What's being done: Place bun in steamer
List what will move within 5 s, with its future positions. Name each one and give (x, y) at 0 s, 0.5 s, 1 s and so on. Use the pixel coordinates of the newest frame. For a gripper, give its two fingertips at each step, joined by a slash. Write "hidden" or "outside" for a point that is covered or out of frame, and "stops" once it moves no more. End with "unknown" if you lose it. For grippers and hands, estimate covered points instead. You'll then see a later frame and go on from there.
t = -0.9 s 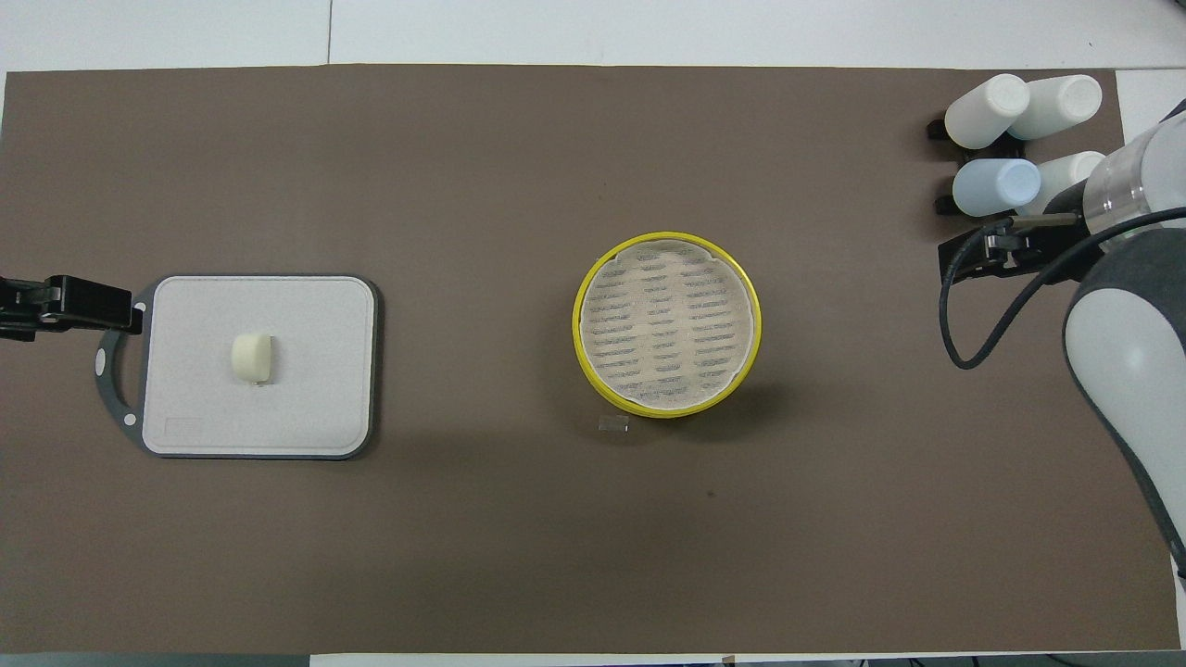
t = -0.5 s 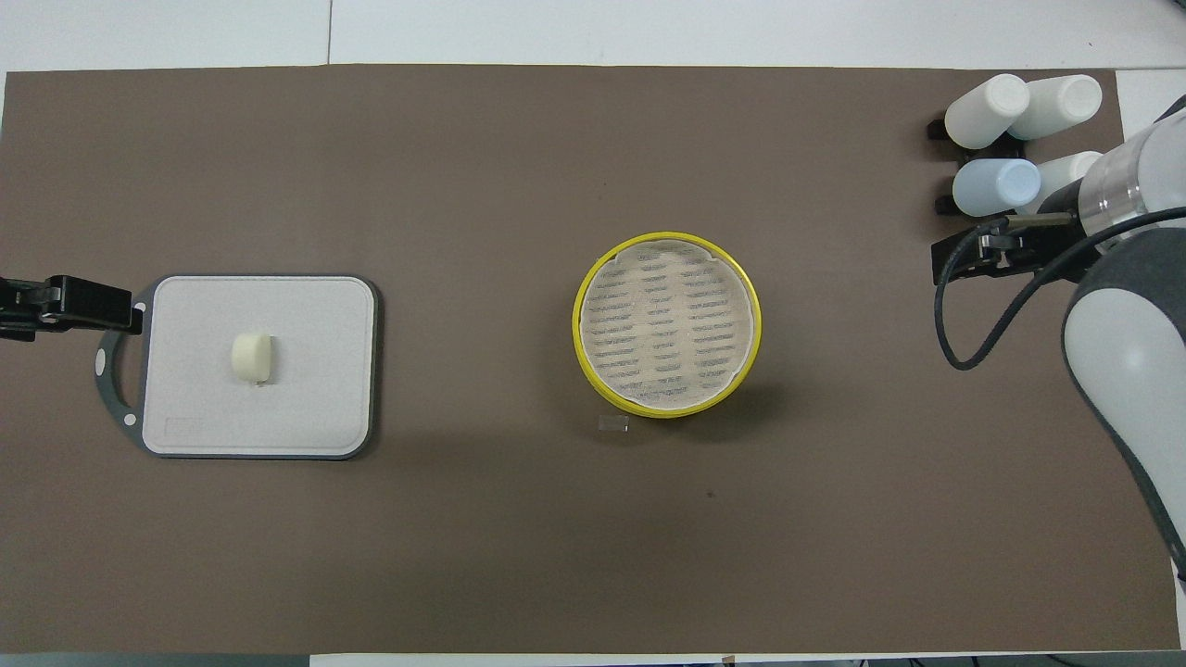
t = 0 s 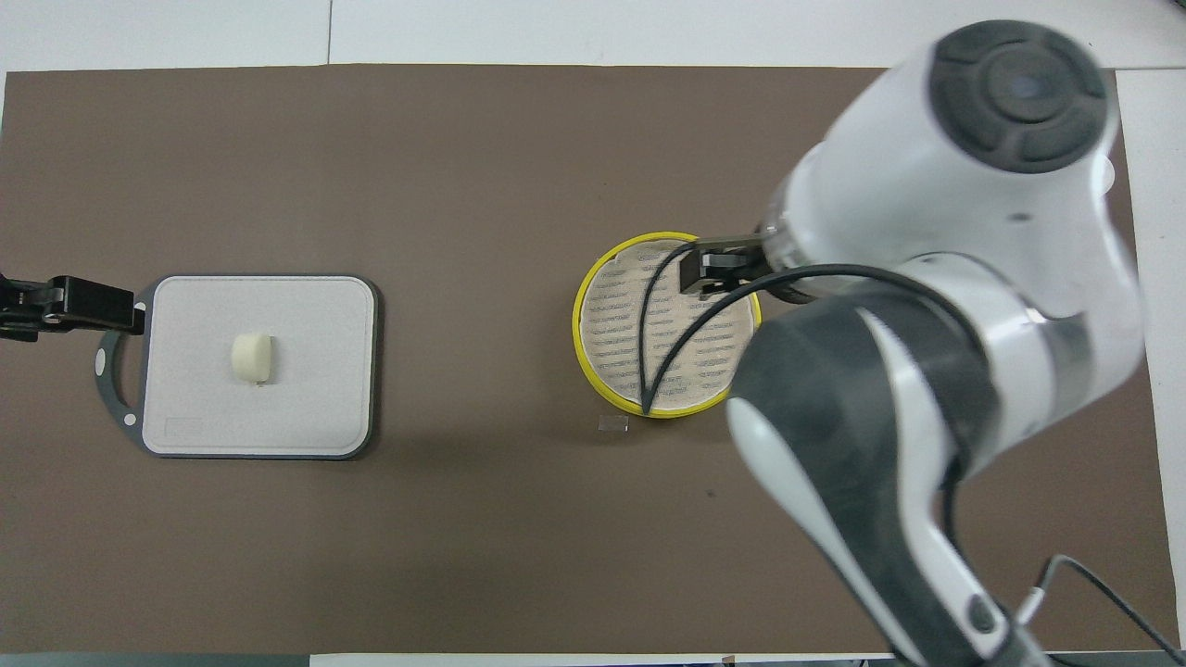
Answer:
small white bun: (252, 358) (252, 358) (252, 358) (252, 358) (252, 358) (252, 358) (289, 311) hidden hidden hidden hidden
yellow-rimmed translucent steamer lid: (667, 324) (667, 324) (667, 324) (670, 323) (702, 314) (839, 276) (1016, 264) (1065, 284) (1057, 302) stops
robot's left gripper: (132, 320)/(33, 329) (219, 338)/(143, 343) (261, 344)/(195, 348) (274, 340)/(210, 344) (279, 344)/(215, 348) (268, 352)/(240, 353) (264, 314)/(255, 315) (484, 273)/(474, 276) (625, 308)/(615, 311) (638, 304)/(616, 310) (659, 297)/(596, 317)
robot's right gripper: (797, 287)/(704, 290) (611, 321)/(531, 322) (604, 345)/(532, 351) (588, 357)/(559, 360) (590, 348)/(582, 350) (715, 304)/(707, 307) (948, 300)/(940, 304) (1001, 328)/(993, 332) (987, 343)/(979, 346) stops

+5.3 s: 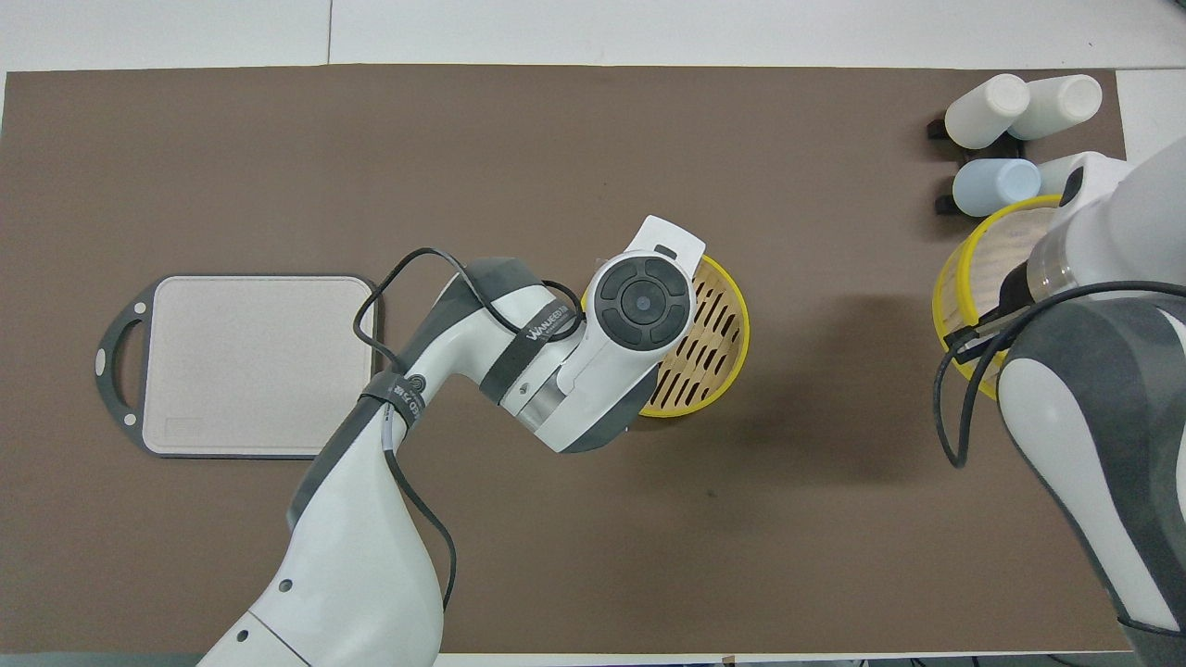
yellow-rimmed translucent steamer lid: (1043, 302) (897, 297) (712, 315) (682, 316) (670, 320) stops
robot's left gripper: (652, 293)/(588, 314) (445, 231)/(363, 260) (185, 245)/(87, 262) (169, 282)/(69, 294) (167, 290)/(68, 303) (155, 297)/(57, 310) (159, 309)/(61, 322) stops
robot's right gripper: (971, 344)/(963, 348) (822, 335)/(813, 338) (604, 344)/(597, 346) (590, 337)/(582, 338) (583, 340)/(576, 341) (582, 342)/(575, 344) (587, 345)/(575, 348) (613, 333)/(560, 345) (762, 278)/(680, 284) (980, 279)/(889, 279) (1011, 307)/(916, 308)

